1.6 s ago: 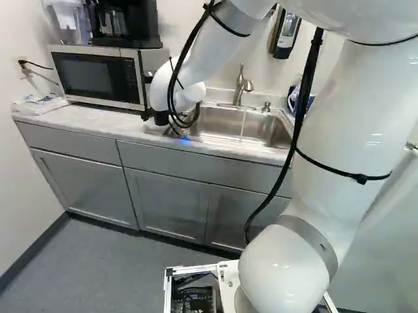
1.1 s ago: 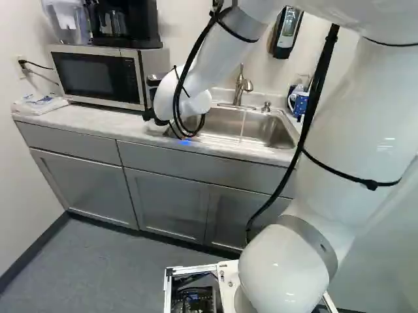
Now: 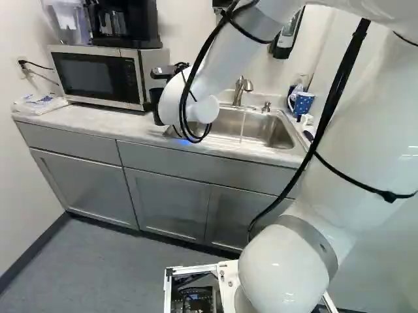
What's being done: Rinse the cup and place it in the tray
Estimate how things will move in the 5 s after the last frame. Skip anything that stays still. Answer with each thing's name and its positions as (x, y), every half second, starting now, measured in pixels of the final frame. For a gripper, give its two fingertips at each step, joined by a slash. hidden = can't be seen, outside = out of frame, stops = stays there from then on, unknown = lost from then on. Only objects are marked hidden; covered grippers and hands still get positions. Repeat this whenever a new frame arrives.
black robot gripper: (148, 107)/(174, 109) (150, 110)/(174, 112) (152, 112)/(175, 114) (159, 107)/(178, 109) (166, 103)/(182, 105) (174, 97)/(189, 99) (185, 89)/(201, 91) (196, 90)/(211, 92) (203, 95)/(218, 97) (210, 100)/(225, 102) (212, 105)/(227, 107)

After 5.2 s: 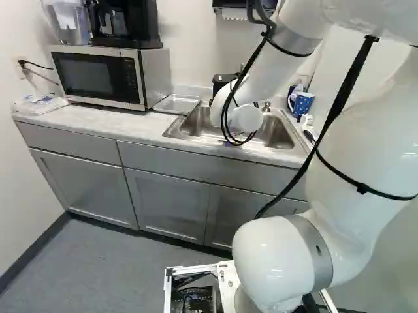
black robot gripper: (214, 108)/(229, 110) (218, 111)/(233, 113) (221, 114)/(236, 116) (224, 117)/(239, 119) (228, 118)/(243, 120) (232, 119)/(247, 121) (235, 120)/(250, 122) stops

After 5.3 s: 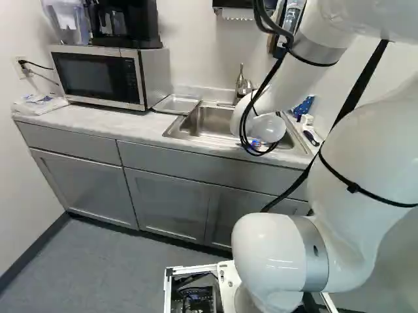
black robot gripper: (235, 120)/(250, 122) (235, 120)/(250, 122) (235, 120)/(250, 122) (235, 120)/(250, 122) (235, 120)/(250, 122) (235, 120)/(250, 122) (230, 120)/(245, 122) (223, 119)/(238, 121) (214, 114)/(229, 116) (204, 106)/(219, 108) (204, 103)/(218, 108)

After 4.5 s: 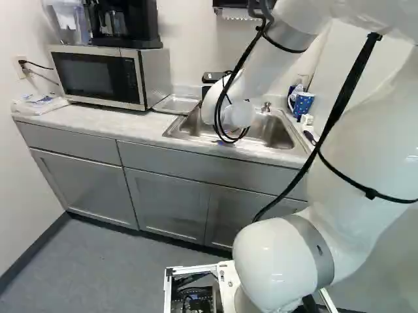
black robot gripper: (204, 106)/(219, 108) (204, 103)/(218, 108) (204, 100)/(217, 108) (205, 99)/(216, 110) (208, 98)/(214, 111) (209, 97)/(212, 111) (211, 97)/(211, 111) (213, 97)/(209, 111) stops

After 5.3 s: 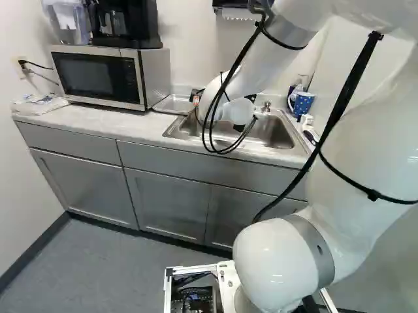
black robot gripper: (215, 97)/(208, 110) (214, 96)/(209, 111) (212, 96)/(210, 112) (209, 97)/(213, 112) (207, 98)/(214, 111) (205, 99)/(215, 110) (204, 100)/(217, 108) (203, 101)/(217, 107) (201, 101)/(216, 104) (198, 98)/(213, 100) (191, 92)/(205, 94)

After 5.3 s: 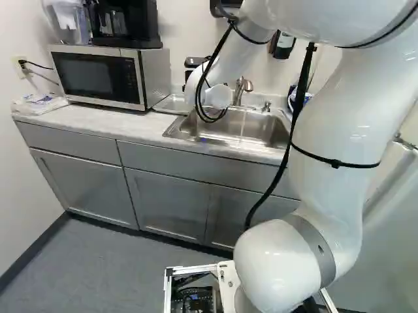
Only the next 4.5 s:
black robot gripper: (186, 89)/(200, 91) (179, 90)/(192, 92) (173, 94)/(186, 96) (172, 99)/(185, 101) (172, 100)/(185, 101) (170, 99)/(187, 101) (167, 99)/(190, 100) (167, 92)/(190, 94) (167, 85)/(190, 87) (166, 79)/(190, 81)

